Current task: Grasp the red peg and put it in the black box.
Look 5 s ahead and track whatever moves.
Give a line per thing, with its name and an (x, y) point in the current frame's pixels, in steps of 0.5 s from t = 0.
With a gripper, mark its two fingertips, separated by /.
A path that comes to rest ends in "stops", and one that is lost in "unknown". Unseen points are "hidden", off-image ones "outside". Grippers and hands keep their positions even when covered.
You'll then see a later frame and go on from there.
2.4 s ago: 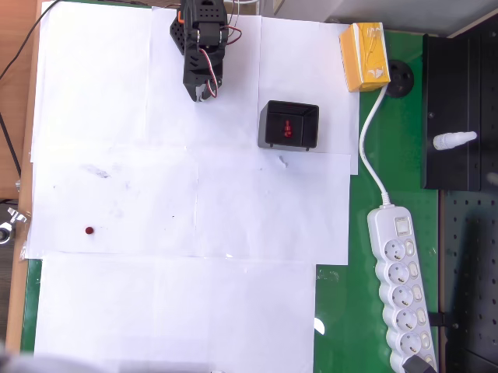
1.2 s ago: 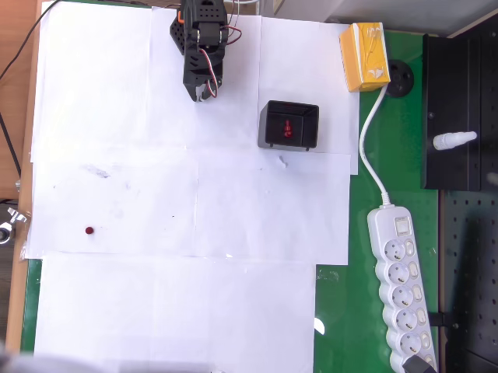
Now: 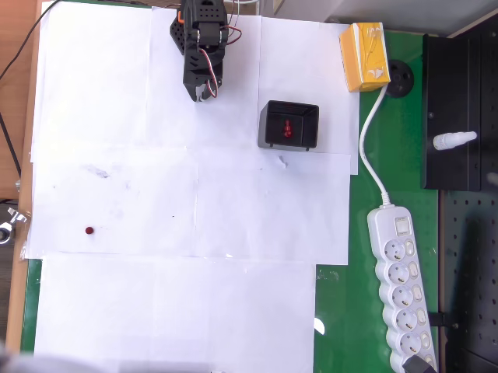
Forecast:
black robot gripper: (195, 101)/(202, 100) (188, 116)/(195, 115) (182, 131)/(189, 131) (173, 144)/(180, 144) (155, 150)/(161, 151) (136, 159)/(142, 161) (118, 173)/(133, 180) (108, 183)/(142, 198) (98, 195)/(137, 211) (88, 210)/(128, 227) (82, 221)/(122, 238)

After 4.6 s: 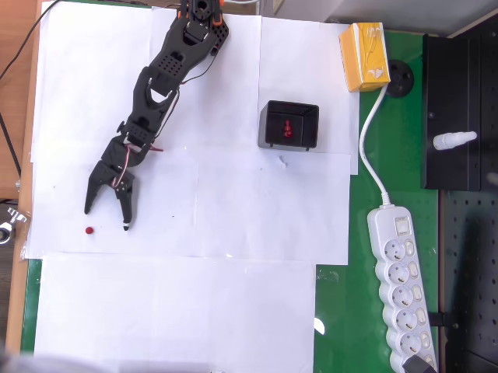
red peg: (89, 230) (89, 230) (89, 230) (89, 230) (89, 230) (89, 230) (89, 230) (89, 230) (88, 230) (98, 217) (145, 195)
black robot gripper: (86, 214)/(126, 230) (81, 223)/(120, 239) (79, 227)/(120, 243) (80, 227)/(123, 244) (81, 228)/(125, 244) (80, 229)/(122, 246) (80, 229)/(123, 246) (80, 229)/(114, 245) (80, 229)/(91, 235) (91, 216)/(101, 221) (140, 194)/(149, 198)

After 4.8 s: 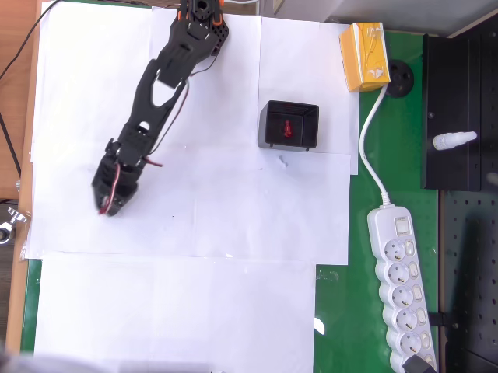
red peg: (103, 210) (208, 173) (290, 141) (286, 133) hidden (287, 120) stops
black robot gripper: (98, 208)/(107, 213) (202, 172)/(212, 174) (284, 140)/(295, 142) (281, 131)/(292, 134) (276, 129)/(295, 135) (255, 127)/(271, 132) (200, 109)/(208, 110) (189, 104)/(195, 104) (190, 102)/(196, 101) stops

